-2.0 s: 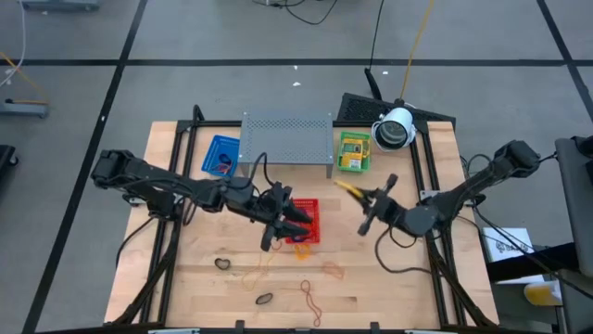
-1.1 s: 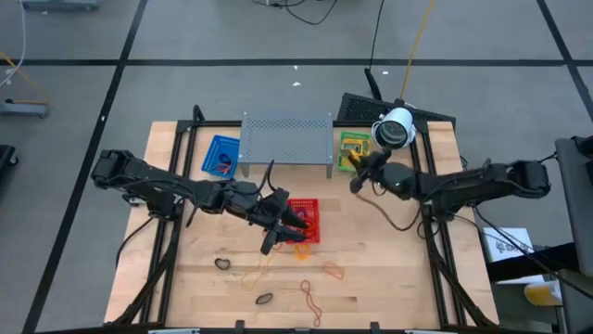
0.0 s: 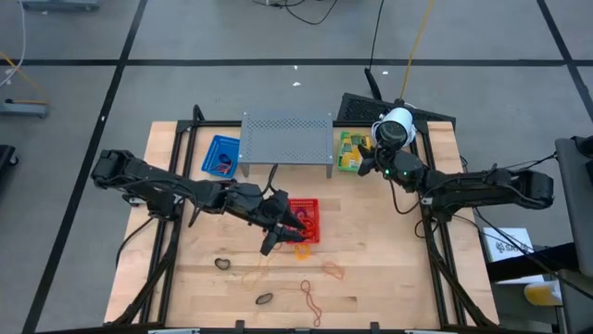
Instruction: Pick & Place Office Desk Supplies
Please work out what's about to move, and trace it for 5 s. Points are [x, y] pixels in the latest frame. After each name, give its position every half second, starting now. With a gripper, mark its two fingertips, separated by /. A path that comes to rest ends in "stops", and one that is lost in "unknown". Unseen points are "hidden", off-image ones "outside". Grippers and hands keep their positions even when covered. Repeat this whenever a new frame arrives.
robot's left gripper: [306, 228]/[304, 238] [306, 228]/[304, 238] [303, 251]/[297, 262] [277, 275]/[276, 285] [259, 276]/[258, 285] [251, 290]/[251, 299] [261, 294]/[261, 302] [262, 292]/[263, 300] [260, 288]/[261, 296] [260, 293]/[261, 300] [264, 299]/[264, 302]
robot's right gripper: [358, 145]/[360, 144] [354, 143]/[361, 139] [349, 207]/[344, 194] [362, 276]/[354, 260] [332, 305]/[326, 288] [323, 303]/[319, 287] stops

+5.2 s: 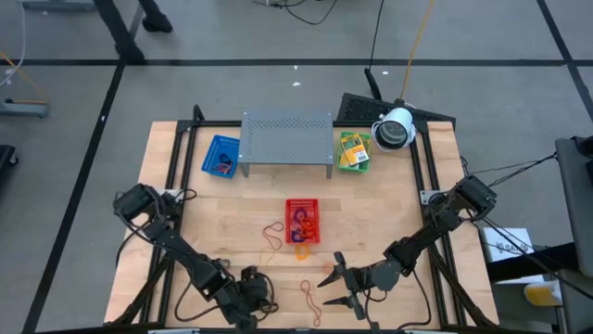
black elastic band: [270, 307] [262, 266] [255, 226] [243, 191] [223, 168] hidden hidden hidden hidden hidden hidden
robot's left gripper: [270, 304]/[270, 304] [290, 279]/[290, 279] [278, 220]/[278, 220] [229, 180]/[229, 180] [211, 156]/[211, 156] [209, 147]/[209, 147] [216, 148]/[216, 148] [212, 148]/[216, 151] [210, 146]/[222, 152] [215, 149]/[226, 155] [215, 148]/[227, 155]
robot's right gripper: [323, 303]/[318, 287] [321, 301]/[317, 285] [301, 263]/[300, 247] [292, 237]/[290, 222] stops

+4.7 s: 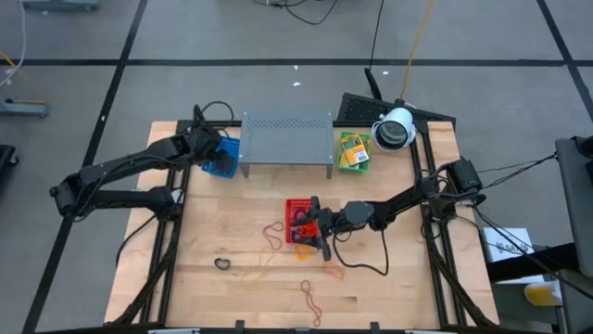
small yellow-orange scissors: [302, 250] [302, 250] [302, 250] [302, 250] [303, 250] [303, 250] [303, 252] [301, 252] [301, 255] [302, 262] [304, 238]
robot's left gripper: [214, 147]/[226, 154] [226, 159]/[235, 167] [247, 206]/[250, 218] [261, 233]/[256, 251] stops
robot's right gripper: [292, 240]/[290, 226] [292, 241]/[290, 227] [294, 257]/[290, 243] [308, 282]/[306, 267] [297, 282]/[296, 268] [297, 266]/[300, 253] [301, 258]/[305, 245] [301, 264]/[303, 252] [303, 261]/[304, 259] [299, 270]/[299, 270] [306, 230]/[306, 230]

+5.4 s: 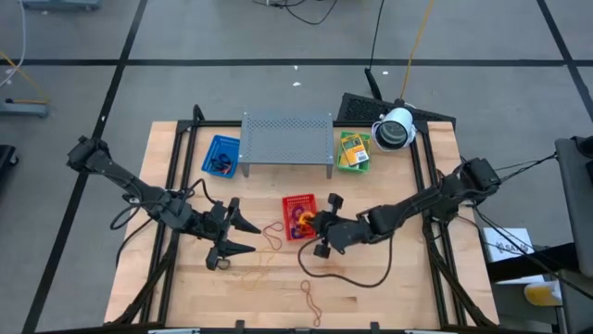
robot's left gripper: [261, 233]/[256, 250] [261, 233]/[255, 250] [260, 267]/[249, 286] [284, 270]/[278, 288] [288, 265]/[283, 283] [288, 265]/[283, 283] [288, 266]/[283, 283] stops
robot's right gripper: [307, 221]/[307, 221] [304, 232]/[306, 224] [308, 269]/[306, 258] [330, 282]/[330, 274] [334, 274]/[334, 267] [341, 273]/[340, 265] [345, 276]/[342, 260] [345, 277]/[342, 260] [338, 284]/[336, 267] [337, 278]/[336, 261] [340, 268]/[341, 252]

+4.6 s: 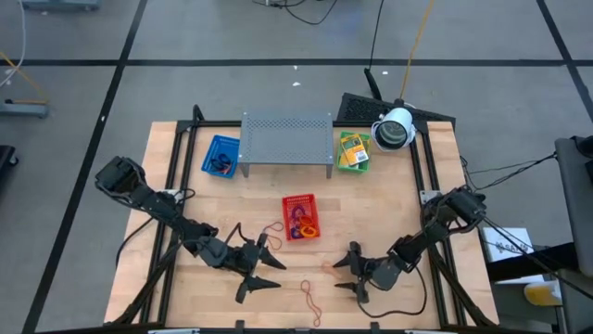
orange rubber band: [333, 270] [333, 270] [331, 270] [330, 266] [328, 257] [326, 248] [321, 250] [316, 253] [313, 254] stops
robot's left gripper: [286, 270]/[281, 287] [286, 270]/[281, 287] [286, 270]/[281, 287] [286, 270]/[281, 287] [286, 270]/[281, 287] [286, 270]/[281, 287] [295, 248]/[293, 265] [299, 240]/[298, 257] stops
robot's right gripper: [338, 275]/[337, 258] [342, 266]/[343, 250] [344, 263]/[344, 250] [345, 259]/[345, 251] [344, 256]/[344, 256] [325, 246]/[325, 246] [312, 248]/[312, 248] [311, 253]/[311, 253] stops

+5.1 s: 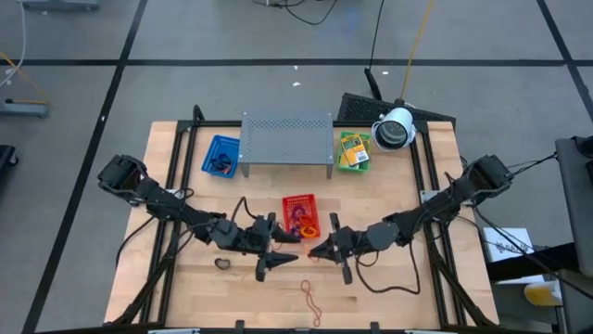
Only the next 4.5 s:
orange rubber band: [310, 252] [303, 249] [302, 249] [301, 251] [288, 241] [259, 207] [229, 174] [216, 152] [213, 145] [220, 157]
robot's left gripper: [301, 242]/[299, 258] [301, 243]/[298, 259] [300, 247]/[299, 256] [299, 253]/[299, 254] [298, 257]/[298, 257] [289, 233]/[289, 233] [236, 177]/[237, 178] [209, 142]/[209, 142] [217, 138]/[218, 139] [220, 139]/[223, 141]
robot's right gripper: [309, 254]/[309, 254] [299, 248]/[299, 248] [299, 248]/[299, 248] [300, 249]/[299, 248] [303, 262]/[300, 249] stops

